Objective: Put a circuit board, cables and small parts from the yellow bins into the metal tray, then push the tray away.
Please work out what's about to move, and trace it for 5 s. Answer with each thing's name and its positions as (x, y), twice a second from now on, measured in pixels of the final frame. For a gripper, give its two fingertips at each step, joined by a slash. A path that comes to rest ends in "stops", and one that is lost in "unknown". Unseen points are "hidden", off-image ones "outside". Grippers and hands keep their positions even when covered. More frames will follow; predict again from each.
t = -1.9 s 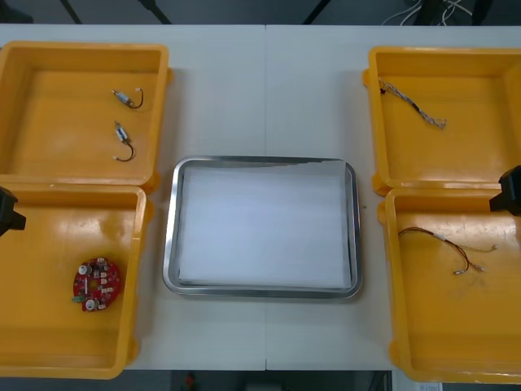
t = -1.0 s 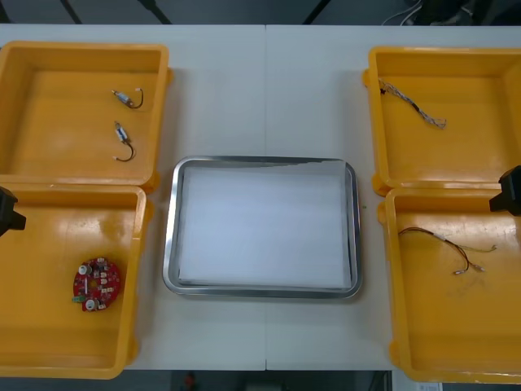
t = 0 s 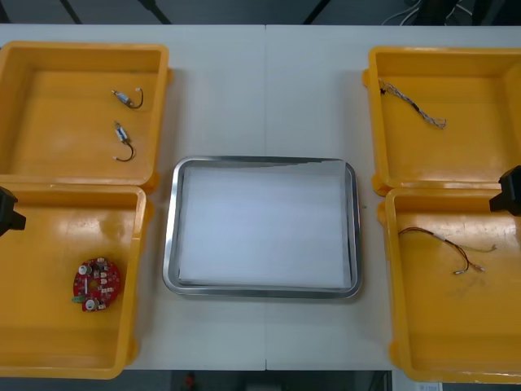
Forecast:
left gripper: (23, 218)/(22, 228) (23, 218)/(22, 228) (23, 218)/(22, 228) (23, 218)/(22, 228) (23, 218)/(22, 228) (24, 220)/(22, 230) (28, 222)/(26, 232) (49, 230)/(48, 240) (70, 236)/(68, 245) (71, 240)/(65, 251) (70, 240)/(53, 257)
right gripper: (490, 201)/(492, 210) (490, 201)/(492, 210) (490, 201)/(492, 210) (490, 203)/(492, 212) (491, 208)/(493, 218) (482, 209)/(488, 218) (456, 226)/(462, 234) (444, 243)/(452, 249) (436, 249)/(448, 255) (437, 247)/(446, 252) (438, 245)/(444, 250)

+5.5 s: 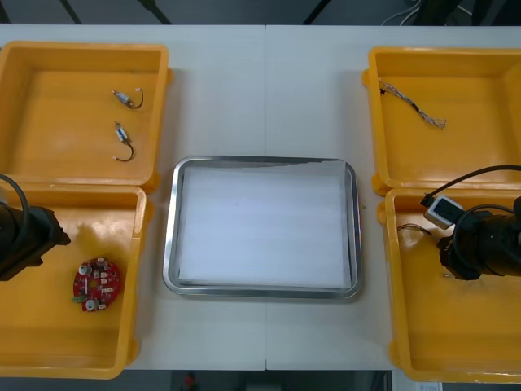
red, black and yellow cable: (444, 248) (446, 248) (453, 244) (474, 237) (480, 224) (475, 208) (470, 202) stops
left gripper: (69, 241)/(41, 263) (60, 239)/(41, 268) (81, 239)/(66, 270) (87, 241)/(74, 272) (88, 243)/(75, 274) (88, 248)/(74, 280) (90, 255)/(76, 286) (92, 254)/(79, 285) (94, 253)/(81, 284) (96, 252)/(83, 283) (101, 260)/(93, 277)
right gripper: (439, 244)/(442, 248) (442, 245)/(445, 249) (453, 240)/(457, 244) (481, 234)/(485, 239) (492, 221)/(496, 226) (487, 204)/(491, 209) (482, 197)/(486, 202) stops

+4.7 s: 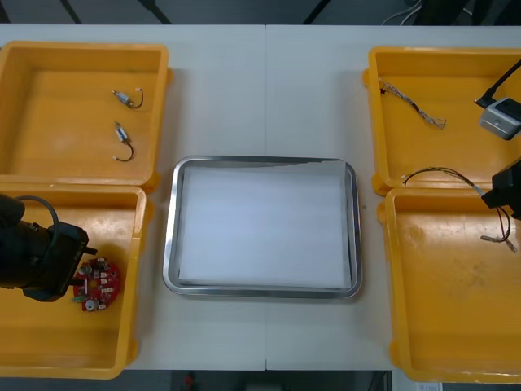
round red circuit board: (97, 284) (95, 284) (90, 282) (40, 259) (26, 238) (70, 228) (141, 214) (189, 225) (209, 241) (214, 249) (215, 249)
left gripper: (96, 252)/(83, 283) (104, 264)/(98, 274) (97, 262)/(93, 271) (55, 238)/(49, 247) (45, 216)/(40, 225) (89, 207)/(83, 215) (157, 194)/(151, 202) (201, 206)/(196, 214) (217, 223)/(212, 230) (223, 228)/(213, 238) (225, 223)/(208, 240)

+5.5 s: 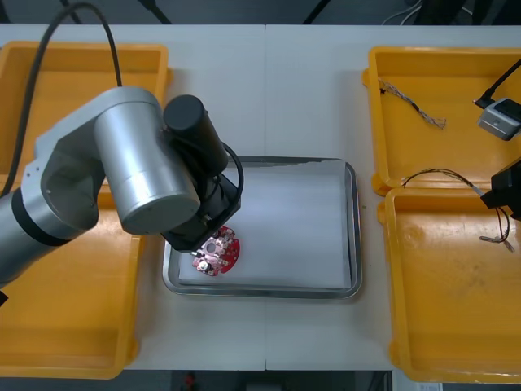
red, black and yellow cable: (469, 203) (446, 206) (423, 209) (365, 218) (318, 232) (300, 245) (293, 257) stops
left gripper: (227, 218)/(203, 242) (161, 167)/(135, 192) (95, 117)/(68, 143) (71, 93)/(46, 119) (79, 84)/(55, 108) (91, 78)/(68, 100) (99, 70)/(79, 91) (113, 75)/(93, 95) (124, 82)/(106, 101) (130, 89)/(113, 107) (125, 94)/(119, 101)
right gripper: (481, 197)/(485, 202) (456, 200)/(460, 205) (432, 204)/(436, 209) (374, 210)/(378, 215) (325, 224)/(328, 228) (306, 238)/(308, 242) (300, 251)/(301, 256) (298, 247)/(299, 260) (316, 221)/(318, 241) (362, 169)/(365, 191) (409, 142)/(410, 168)

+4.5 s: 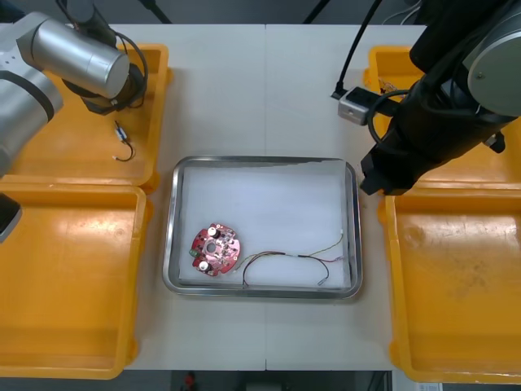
small silver part with black wire: (127, 99) (126, 99) (123, 98) (115, 89) (108, 85) (133, 95) (164, 129) (190, 160) hidden hidden hidden
left gripper: (130, 89)/(113, 107) (125, 94)/(119, 101) (123, 92)/(116, 98) (117, 85)/(109, 90) (112, 88)/(105, 93) (139, 96)/(131, 101) (168, 127)/(160, 133) (193, 160)/(185, 165) (207, 182)/(199, 188) (217, 194)/(208, 201) (218, 189)/(203, 199)
right gripper: (362, 169)/(365, 191) (409, 142)/(410, 168) (443, 119)/(444, 145) (444, 96)/(443, 117) (429, 90)/(429, 106) (420, 99)/(425, 111) (410, 103)/(409, 116) (405, 99)/(401, 113) (402, 100)/(397, 113) (407, 107)/(406, 113) (417, 104)/(417, 109)

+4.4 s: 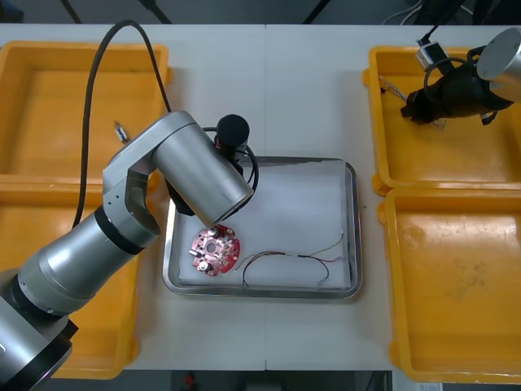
twisted grey cable bundle: (412, 103) (418, 103) (424, 103) (431, 103) (452, 97) (446, 94) (411, 109) (341, 152) (304, 182) (296, 195) (297, 201)
left gripper: (217, 195)/(209, 201) (217, 190)/(204, 200) (218, 184)/(198, 198) (219, 178)/(193, 196) (169, 144)/(139, 162) (142, 128)/(112, 144) (133, 130)/(106, 145) (132, 131)/(106, 147) (133, 130)/(109, 145) (133, 129)/(112, 143) (127, 132)/(117, 138)
right gripper: (405, 108)/(404, 113) (415, 104)/(415, 110) (425, 101)/(426, 106) (435, 98)/(437, 103) (456, 89)/(460, 94) (452, 86)/(456, 92) (416, 101)/(420, 107) (346, 143)/(349, 149) (308, 174)/(310, 180) (302, 188)/(304, 193) (304, 193)/(304, 207)

